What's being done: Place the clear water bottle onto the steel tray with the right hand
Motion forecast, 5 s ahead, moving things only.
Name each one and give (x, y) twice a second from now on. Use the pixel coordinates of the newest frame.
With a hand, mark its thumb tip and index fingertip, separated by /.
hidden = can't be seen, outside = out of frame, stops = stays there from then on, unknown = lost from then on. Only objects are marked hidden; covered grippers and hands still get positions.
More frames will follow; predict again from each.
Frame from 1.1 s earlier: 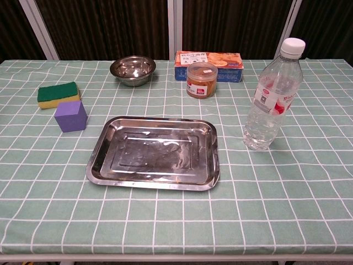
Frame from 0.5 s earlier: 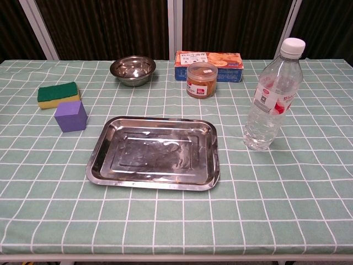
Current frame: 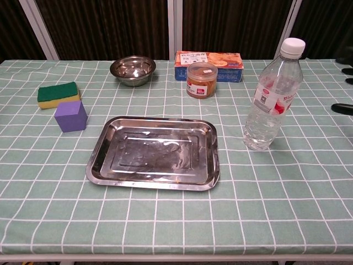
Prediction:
clear water bottle: (272, 98) (272, 98) (270, 98) (264, 86) (250, 60) (247, 45) (245, 49) (248, 39) (238, 40) (207, 69) (172, 92)
right robot hand: (332, 108)/(336, 60) (280, 122)/(289, 72) (244, 125)/(251, 75) (239, 113)/(248, 74) (222, 87)/(232, 50) (218, 73)/(230, 35) (216, 76)/(228, 38) (217, 65)/(230, 27) (207, 65)/(220, 28) (183, 101)/(192, 61) (150, 123)/(159, 80)

